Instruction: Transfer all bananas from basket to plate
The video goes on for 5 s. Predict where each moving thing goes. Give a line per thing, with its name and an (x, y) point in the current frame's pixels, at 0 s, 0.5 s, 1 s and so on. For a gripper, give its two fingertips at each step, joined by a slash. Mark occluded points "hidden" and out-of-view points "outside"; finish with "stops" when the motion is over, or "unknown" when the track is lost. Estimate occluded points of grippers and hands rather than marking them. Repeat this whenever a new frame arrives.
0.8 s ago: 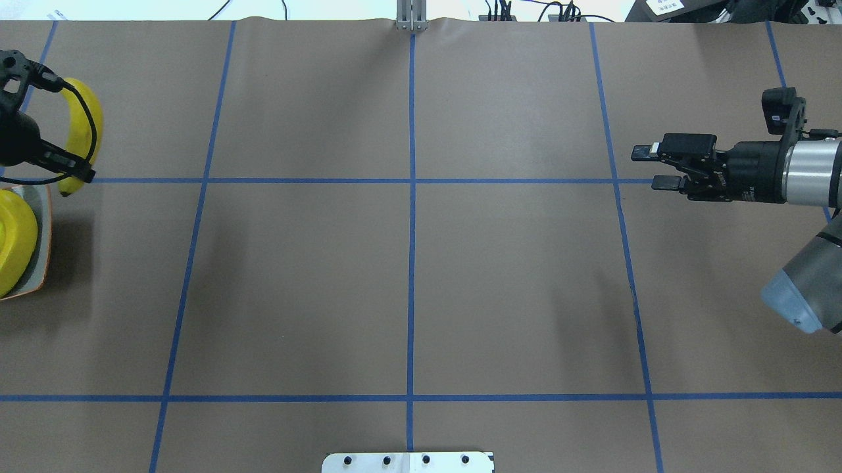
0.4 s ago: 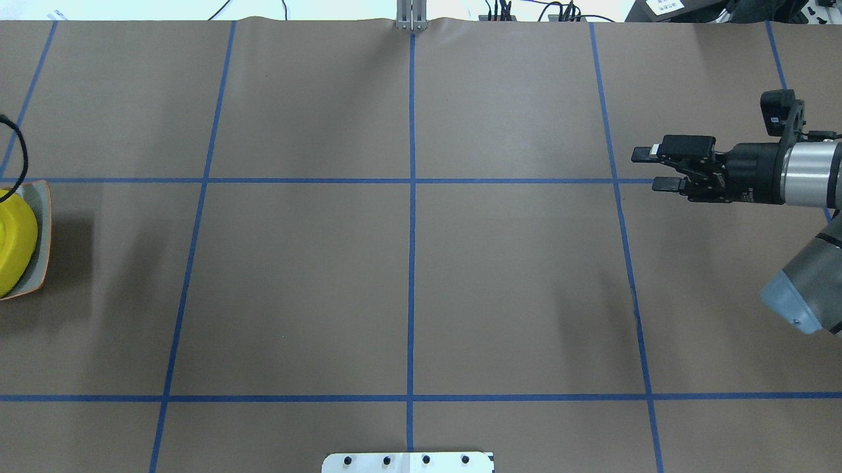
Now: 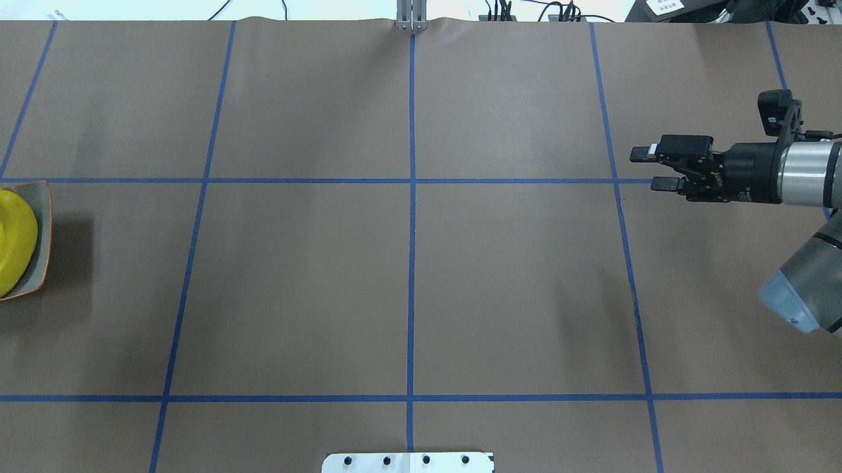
robot's left gripper: outside outside outside outside outside outside outside outside/(3, 217) outside/(15, 161) outside outside
robot's right gripper: (631, 156)/(652, 182) (629, 156)/(650, 182) (629, 156)/(651, 182) (629, 156)/(651, 182) (629, 156)/(650, 182) (635, 150)/(656, 176) (680, 136)/(705, 159) (748, 122)/(780, 138) (796, 140)/(835, 146) (840, 151)/outside outside

